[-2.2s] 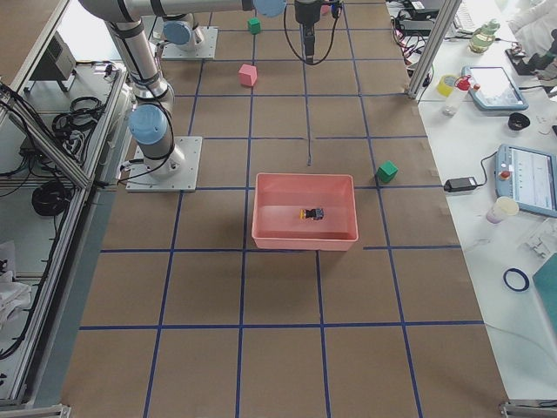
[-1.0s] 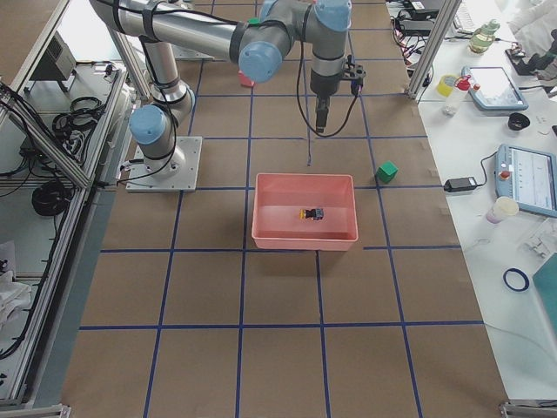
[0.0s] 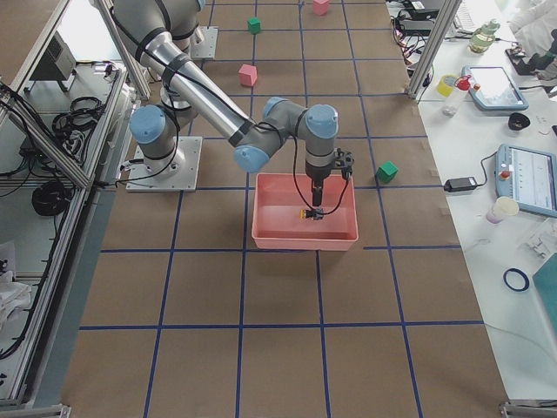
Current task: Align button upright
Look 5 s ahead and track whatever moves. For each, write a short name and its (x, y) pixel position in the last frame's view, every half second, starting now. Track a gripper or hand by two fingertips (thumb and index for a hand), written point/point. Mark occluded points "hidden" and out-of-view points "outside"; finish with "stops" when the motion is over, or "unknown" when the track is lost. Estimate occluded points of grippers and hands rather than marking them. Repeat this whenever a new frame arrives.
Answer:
right gripper: (317, 207)/(317, 199) (317, 211)/(317, 203) (318, 215)/(318, 207) (319, 219)/(319, 210) (319, 219)/(319, 210) (320, 219)/(320, 210) (320, 219)/(320, 210) (319, 219)/(319, 210) (317, 218)/(317, 212) (314, 214)/(314, 208) (311, 211)/(311, 204)
person's hand: outside outside outside outside outside outside outside outside (517, 30)/(514, 32) (513, 24)/(510, 27) (510, 19)/(506, 21)

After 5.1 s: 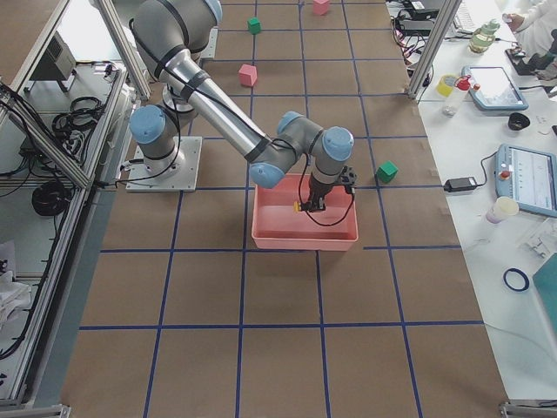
black push button with yellow cap: (305, 206) (319, 187) (322, 151) (325, 114) (324, 92) (317, 90) (310, 88) (306, 88) stops
right gripper: (311, 210)/(311, 204) (324, 190)/(324, 184) (328, 155)/(328, 149) (330, 117)/(330, 112) (329, 95)/(329, 90) (321, 93)/(321, 88) (314, 91)/(314, 86) (310, 90)/(310, 86) (309, 92)/(309, 87) (313, 92)/(313, 85) (313, 85)/(313, 78)

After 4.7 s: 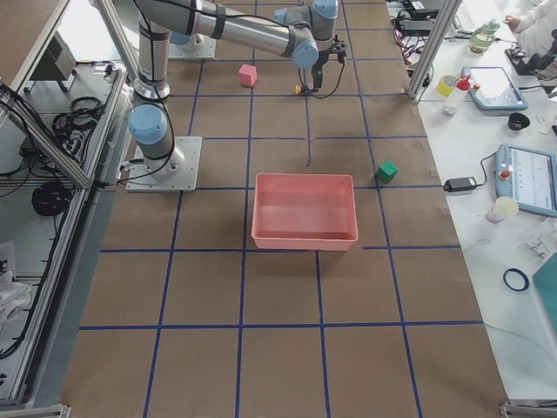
right gripper: (315, 91)/(315, 84) (313, 81)/(313, 74) (310, 72)/(310, 66) (309, 66)/(309, 60) stops
left gripper: outside outside outside outside outside outside (296, 82)/(296, 76) (295, 92)/(295, 85) (298, 94)/(299, 87) (301, 93)/(302, 86) (306, 87)/(307, 83)

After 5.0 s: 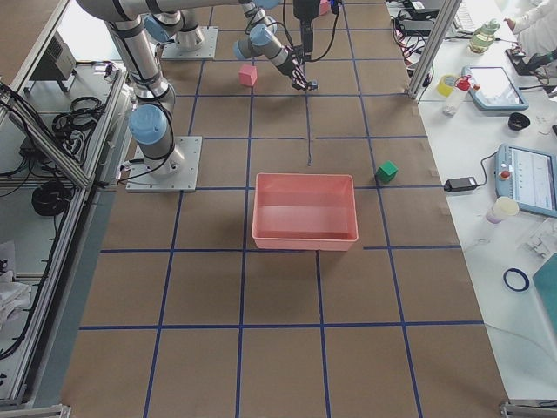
black push button with yellow cap: (308, 85) (313, 74) (319, 64) (318, 63) (312, 72) (305, 80) (306, 83) stops
left gripper: (305, 88)/(306, 84) (311, 76)/(314, 72) (316, 65)/(321, 60) (315, 63)/(322, 59) (308, 69)/(316, 68) (301, 75)/(311, 76) (300, 77)/(314, 79) (300, 79)/(316, 81) (302, 52)/(319, 53) (304, 19)/(323, 20) outside

